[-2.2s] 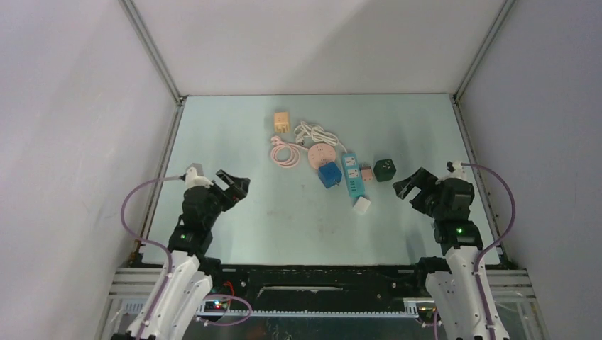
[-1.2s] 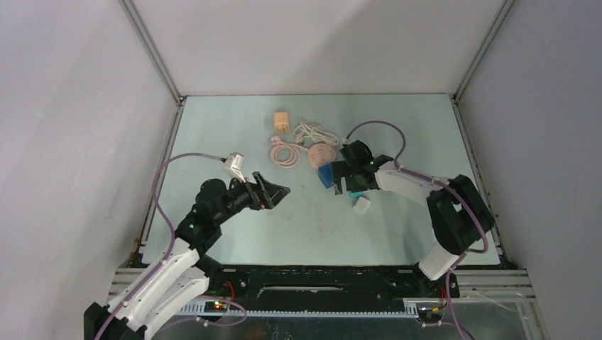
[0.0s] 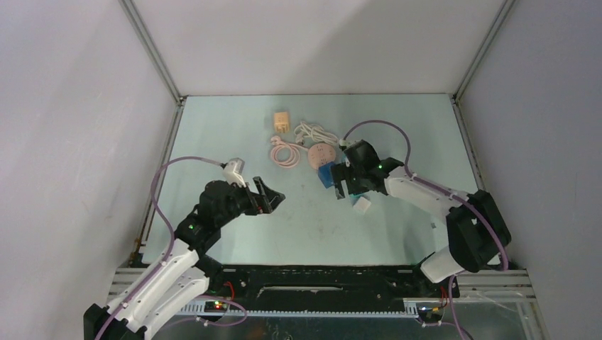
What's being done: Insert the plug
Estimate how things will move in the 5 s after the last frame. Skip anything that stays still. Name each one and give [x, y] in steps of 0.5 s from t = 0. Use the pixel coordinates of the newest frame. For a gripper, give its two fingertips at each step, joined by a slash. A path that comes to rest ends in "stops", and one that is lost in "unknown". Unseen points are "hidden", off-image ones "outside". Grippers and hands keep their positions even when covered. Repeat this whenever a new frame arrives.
blue cube plug adapter: [329, 175] [329, 175] [329, 175] [330, 175] [333, 185] [341, 194] [334, 209] [317, 227] [310, 231] stops
robot's left gripper: [264, 196]/[283, 195] [258, 199]/[279, 198] [257, 200]/[278, 199] [255, 197]/[277, 196] [254, 195]/[275, 194] [259, 192]/[278, 191] [282, 205]/[298, 202] [302, 218]/[316, 214] [295, 223]/[313, 220] [305, 230]/[320, 228] [310, 231]/[321, 230]
robot's right gripper: [338, 193]/[362, 186] [316, 168]/[339, 158] [322, 184]/[338, 175] [323, 184]/[337, 176] [326, 193]/[339, 182] [343, 204]/[356, 189] [331, 218]/[341, 202] [315, 241]/[321, 222] stops

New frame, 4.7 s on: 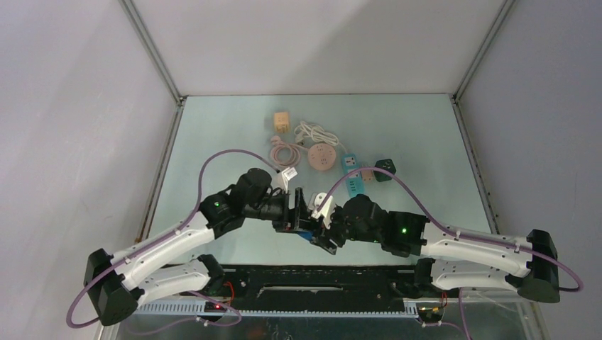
blue cube plug adapter: [310, 230] [309, 224] [300, 213] [291, 203] [289, 201] [281, 197] [281, 208] [279, 193] [261, 183] [257, 187] [255, 188]
robot's left gripper: [307, 231]/[321, 230] [310, 230]/[321, 229] [290, 215]/[303, 213] [286, 204]/[294, 205] [288, 203]/[293, 208] [275, 195]/[284, 206] [278, 201]/[283, 220] [275, 188]/[284, 205] [253, 179]/[267, 193] [247, 184]/[262, 199] [247, 184]/[262, 199]
robot's right gripper: [311, 240]/[317, 220] [312, 238]/[318, 218] [317, 227]/[328, 202] [339, 209]/[356, 195] [343, 205]/[362, 196] [346, 189]/[367, 184] [345, 189]/[363, 185] [340, 185]/[361, 180] [301, 138]/[316, 133] [291, 156]/[303, 152] [286, 174]/[296, 169]

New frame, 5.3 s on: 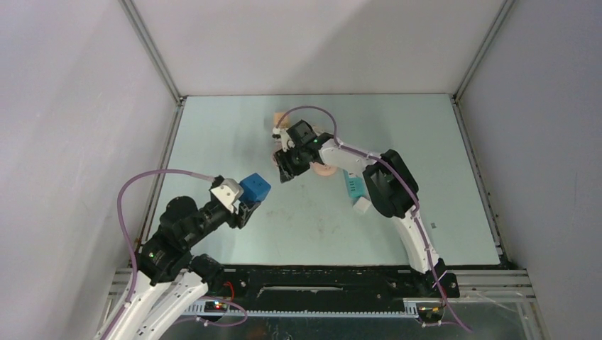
blue cube plug adapter: [254, 189] [252, 189] [250, 189] [237, 180] [252, 184] [274, 182] [278, 191] [279, 191] [281, 189] stops
round pink power strip with cord: [325, 162] [324, 162] [320, 166] [299, 190] [293, 196] stops
robot's left gripper: [246, 186]/[260, 200] [244, 187]/[258, 201] [242, 186]/[257, 199] [229, 177]/[246, 190] [241, 183]/[257, 188] [267, 186]/[281, 188] [271, 191]/[287, 189] [271, 193]/[288, 193] [274, 189]/[290, 189] stops
robot's right gripper: [282, 180]/[291, 175] [269, 163]/[278, 158] [267, 196]/[275, 190] [264, 249]/[273, 239] [294, 215]/[307, 207] [339, 205]/[355, 200] [350, 209]/[367, 206] stops

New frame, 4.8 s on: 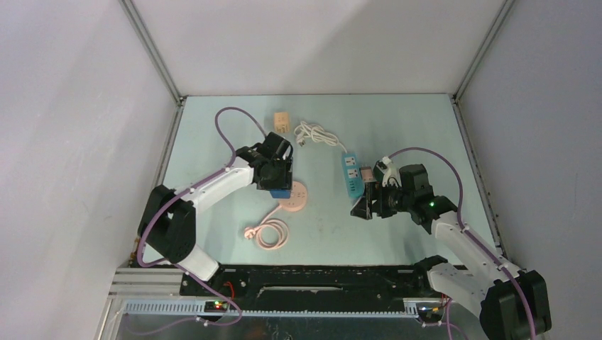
robot's left gripper: [273, 189]/[290, 189] [274, 185]/[290, 185] [272, 190]/[289, 190] [273, 191]/[289, 191] [273, 191]/[289, 191] [273, 191]/[290, 191] [274, 190]/[291, 190] [275, 192]/[292, 192] [277, 191]/[302, 191] [265, 144]/[290, 139] [271, 118]/[295, 116]

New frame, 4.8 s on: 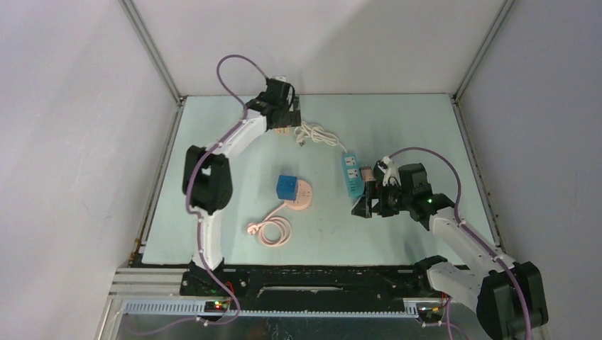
beige cube plug adapter: [281, 122] [281, 122] [285, 123] [278, 126] [276, 149] [289, 192] [307, 214] [315, 224] [314, 223] [327, 214] [353, 207]
robot's left gripper: [271, 124]/[295, 122] [267, 123]/[289, 120] [279, 125]/[294, 122] [271, 137]/[285, 134] [265, 143]/[279, 144] [286, 194]/[298, 203] [305, 213]/[314, 230] [308, 220]/[315, 239] [304, 216]/[313, 234] [304, 205]/[321, 233] [291, 178]/[312, 190]
robot's right gripper: [352, 211]/[371, 209] [351, 212]/[369, 210] [350, 208]/[367, 207] [351, 206]/[369, 204] [354, 204]/[371, 200] [344, 209]/[359, 206] [325, 217]/[335, 215] [312, 226]/[319, 223] [308, 227]/[312, 225] [321, 217]/[329, 214] [355, 211]/[369, 206]

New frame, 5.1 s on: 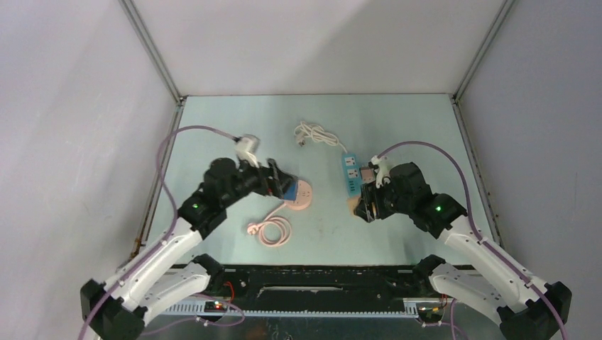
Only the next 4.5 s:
beige cube plug adapter: [359, 206] [341, 194] [319, 187] [305, 185] [305, 189] stops
robot's left gripper: [275, 171]/[296, 176] [230, 185]/[250, 177] [224, 192]/[247, 186] [214, 192]/[238, 184] [209, 193]/[232, 183] stops
robot's right gripper: [356, 211]/[369, 204] [339, 201]/[349, 190] [320, 198]/[324, 182] [308, 189]/[309, 174] [311, 195]/[312, 180] [309, 195]/[310, 180] [310, 194]/[310, 180] [307, 193]/[308, 179] [305, 195]/[306, 181] [304, 200]/[308, 177]

